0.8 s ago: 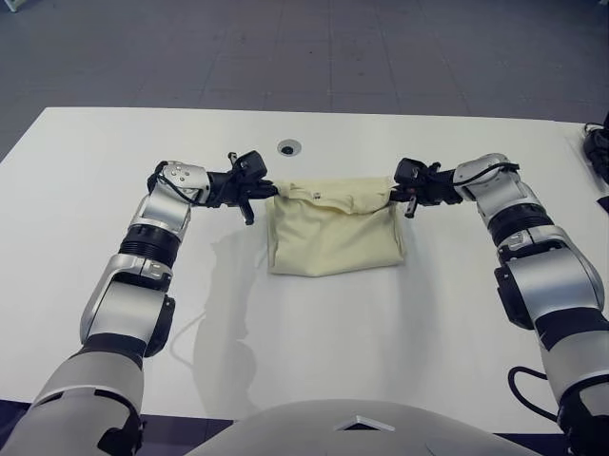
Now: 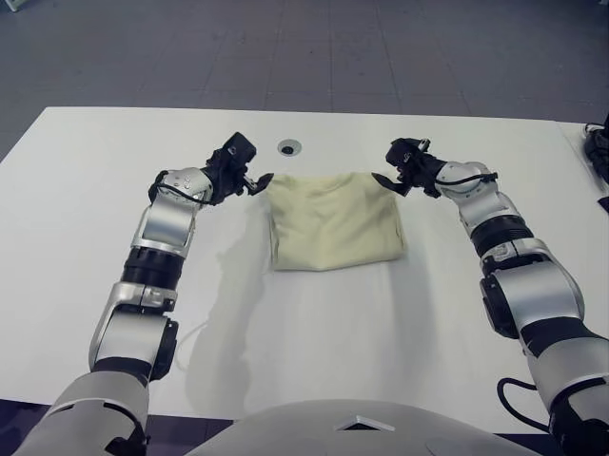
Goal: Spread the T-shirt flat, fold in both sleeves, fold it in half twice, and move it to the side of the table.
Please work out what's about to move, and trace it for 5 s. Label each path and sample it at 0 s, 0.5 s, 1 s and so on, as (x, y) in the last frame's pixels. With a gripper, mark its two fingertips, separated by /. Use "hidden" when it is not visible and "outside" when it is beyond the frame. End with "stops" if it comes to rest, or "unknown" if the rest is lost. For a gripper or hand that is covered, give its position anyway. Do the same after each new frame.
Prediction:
pale yellow T-shirt: (336, 222) (333, 223) (332, 277) (333, 285) (335, 249) (334, 247) (333, 245) (332, 244) (331, 243) (329, 252) (327, 264)
left gripper: (245, 155)/(274, 174) (285, 194)/(295, 241) (297, 168)/(297, 218) (231, 72)/(274, 132) (261, 141)/(302, 194) (271, 197)/(293, 247) (281, 254)/(283, 301) (286, 273)/(285, 303) (289, 283)/(289, 292) (289, 294)/(290, 300) (288, 306)/(289, 312)
right gripper: (389, 145)/(371, 173) (373, 160)/(369, 205) (337, 263)/(358, 314) (334, 171)/(321, 219) (351, 163)/(337, 192) (365, 220)/(363, 262) (380, 277)/(389, 332) (378, 289)/(387, 326) (373, 291)/(378, 300) (379, 287)/(381, 293) (388, 280)/(387, 289)

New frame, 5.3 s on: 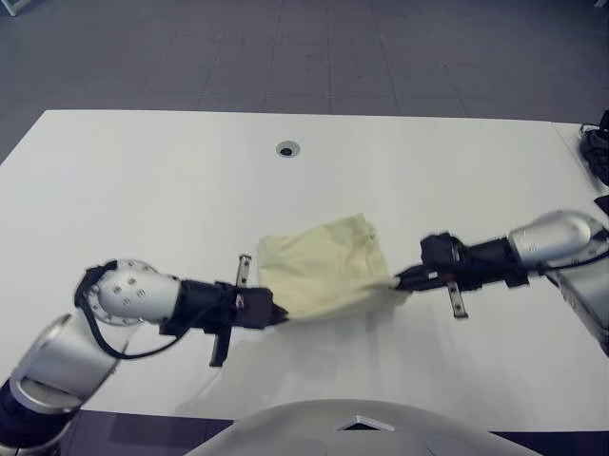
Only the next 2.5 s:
pale yellow T-shirt: (325, 271) (323, 261) (322, 257) (326, 256) (376, 288) (376, 288)
left gripper: (287, 313)/(288, 319) (279, 256)/(279, 262) (244, 180)/(262, 201) (215, 128)/(260, 171) (194, 145)/(245, 182) (154, 116)/(220, 123)
right gripper: (394, 276)/(391, 287) (371, 232)/(367, 241) (347, 198)/(343, 219) (344, 202)/(344, 243) (383, 183)/(367, 241) (344, 249)/(328, 291)

